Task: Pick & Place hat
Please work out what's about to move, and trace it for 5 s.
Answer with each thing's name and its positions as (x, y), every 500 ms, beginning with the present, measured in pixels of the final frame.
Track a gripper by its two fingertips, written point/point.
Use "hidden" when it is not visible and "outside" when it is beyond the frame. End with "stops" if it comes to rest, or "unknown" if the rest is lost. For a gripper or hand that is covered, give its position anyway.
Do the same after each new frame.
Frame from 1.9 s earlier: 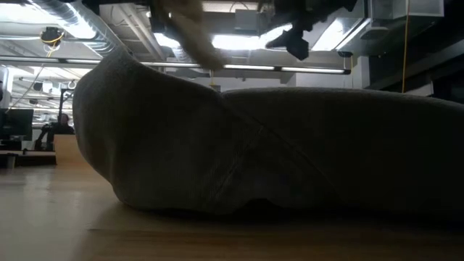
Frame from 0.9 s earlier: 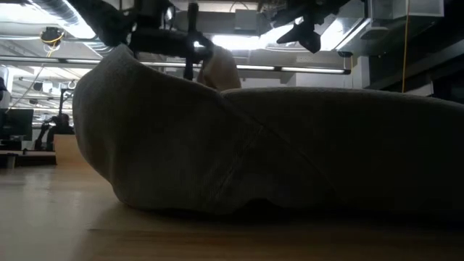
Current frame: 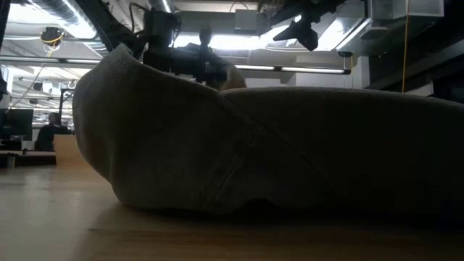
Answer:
tan baseball cap: (228, 94) (229, 100) (228, 107) hidden hidden hidden hidden hidden hidden hidden hidden
robot's left gripper: (236, 68)/(236, 67) (237, 76)/(237, 75) (234, 88)/(234, 87) (212, 115)/(215, 110) (201, 123)/(210, 109) (198, 100)/(206, 83) (208, 72)/(209, 66) (204, 130)/(204, 130) (209, 127)/(209, 127) (204, 63)/(204, 62) outside
robot's right gripper: (271, 23)/(274, 37) (271, 26)/(275, 39) (271, 26)/(275, 39) (271, 26)/(275, 39) (271, 26)/(275, 39) (271, 26)/(275, 39) (269, 26)/(274, 39) (270, 27)/(275, 40) (272, 30)/(278, 43) (289, 43)/(295, 55) (303, 29)/(308, 44)

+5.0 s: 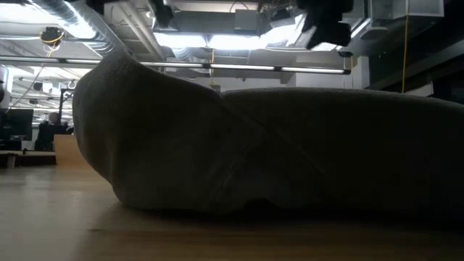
grey baseball cap: hidden hidden hidden hidden hidden hidden hidden (302, 35) (282, 24) (259, 18) (240, 19)
robot's left gripper: outside outside outside outside (212, 7)/outside (212, 7)/outside (211, 13)/outside (210, 22)/(211, 12) (217, 15)/(221, 8) (210, 13)/(215, 6) (206, 9)/(213, 4)
robot's right gripper: (303, 29)/(308, 44) (372, 60)/(372, 63) (373, 109)/(386, 113) (376, 129)/(391, 132) (367, 131)/(381, 132) (377, 162)/(391, 158) (386, 152)/(387, 152) (330, 35)/(330, 35) outside (292, 4)/(293, 4) outside

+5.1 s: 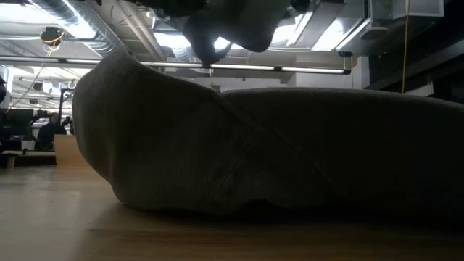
grey baseball cap: (236, 19) (236, 18) (236, 15) (223, 10) (175, 9) (188, 13) (136, 30) (128, 48) (129, 57) hidden hidden
robot's left gripper: (205, 12)/(211, 8) (207, 26)/(211, 17) outside outside outside outside outside (144, 18)/(145, 17) (146, 34)/(147, 33) (151, 69)/(152, 68) (151, 90)/(152, 89)
robot's right gripper: outside outside outside outside outside outside/(273, 10) (280, 5)/(284, 23) (280, 12)/(285, 27) (285, 23)/(290, 35) (286, 28)/(291, 38) (291, 31)/(295, 41)

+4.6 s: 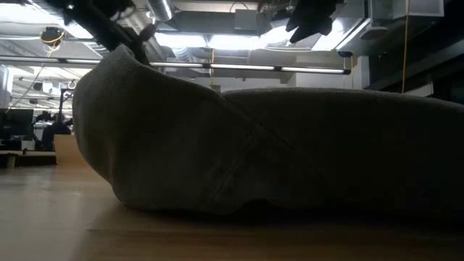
grey-beige baseball cap: (270, 144) (270, 144) (270, 144) (270, 144) (270, 144) (270, 144) (270, 144) (270, 144) (262, 144) (231, 145) (231, 145)
robot's left gripper: (154, 76)/(155, 75) (146, 93)/(147, 92) (115, 108)/(122, 106) (105, 114)/(119, 111) (123, 96)/(134, 90) (155, 39)/(159, 27) (172, 6)/outside (179, 7)/outside (186, 18)/outside (190, 27)/(189, 9) (190, 27)/(189, 9)
robot's right gripper: (287, 28)/(292, 39) (291, 31)/(295, 41) (290, 30)/(296, 41) (291, 31)/(296, 42) (292, 31)/(297, 42) (294, 28)/(299, 41) (347, 44)/(349, 61) (387, 115)/(392, 128) (405, 146)/(410, 160) (399, 145)/(400, 147) (354, 94)/(354, 94)

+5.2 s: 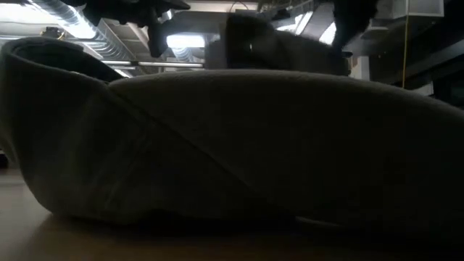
grey baseball cap: (276, 52) (279, 0) (250, 4) (240, 6) (230, 9) (223, 9) (204, 22) (191, 34) (202, 32) (209, 30) (209, 28)
robot's left gripper: (191, 26)/(189, 8) outside outside outside outside outside outside outside outside outside outside
robot's right gripper: (332, 54)/(332, 54) outside outside outside outside outside outside outside outside outside/(227, 1) outside

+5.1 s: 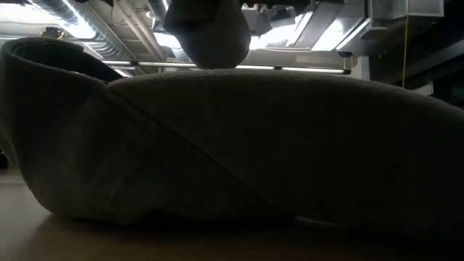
grey baseball cap: (209, 28) (216, 32) (223, 36) (230, 41) (230, 40) (229, 40) (229, 39) (226, 41) (215, 51) (185, 51) (156, 51)
robot's left gripper: outside outside outside (197, 15)/outside (204, 24)/(205, 4) (218, 23)/(218, 3) (219, 13)/(219, 12) (216, 12)/(216, 12) (204, 24)/(204, 24) (187, 28)/(187, 28) (163, 19)/(163, 19)
robot's right gripper: outside outside (207, 7)/(207, 8) (229, 41)/(229, 41) (227, 38)/(227, 38) (228, 40)/(228, 40) (228, 40)/(228, 40) (227, 39)/(228, 40) (227, 37)/(230, 44) (231, 23)/(235, 37) (244, 29)/(248, 43)

